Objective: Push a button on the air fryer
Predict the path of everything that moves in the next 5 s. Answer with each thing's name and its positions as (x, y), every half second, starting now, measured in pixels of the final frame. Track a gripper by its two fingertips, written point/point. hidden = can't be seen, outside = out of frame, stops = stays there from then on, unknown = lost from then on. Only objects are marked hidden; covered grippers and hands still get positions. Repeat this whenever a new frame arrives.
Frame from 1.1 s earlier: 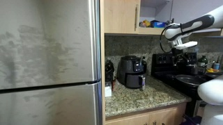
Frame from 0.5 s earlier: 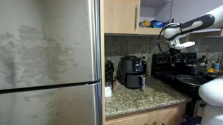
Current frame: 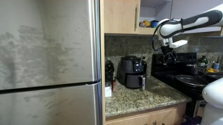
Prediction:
gripper: (174, 64)/(166, 67) (166, 68)/(159, 70) (159, 70)/(152, 71) (150, 69)/(142, 69) (148, 69)/(140, 68) (142, 72)/(134, 71) (141, 71)/(133, 71) (139, 71)/(132, 70) (137, 70)/(130, 69) (136, 72)/(129, 71) (138, 71)/(131, 70)

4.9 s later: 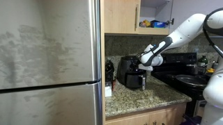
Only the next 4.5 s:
gripper: (137, 71)/(130, 70) (144, 68)/(136, 67) (140, 69)/(132, 68) (139, 70)/(132, 69) (137, 70)/(130, 68) (136, 70)/(129, 68) (136, 70)/(129, 68) (136, 70)/(129, 68) (136, 72)/(128, 70) unknown

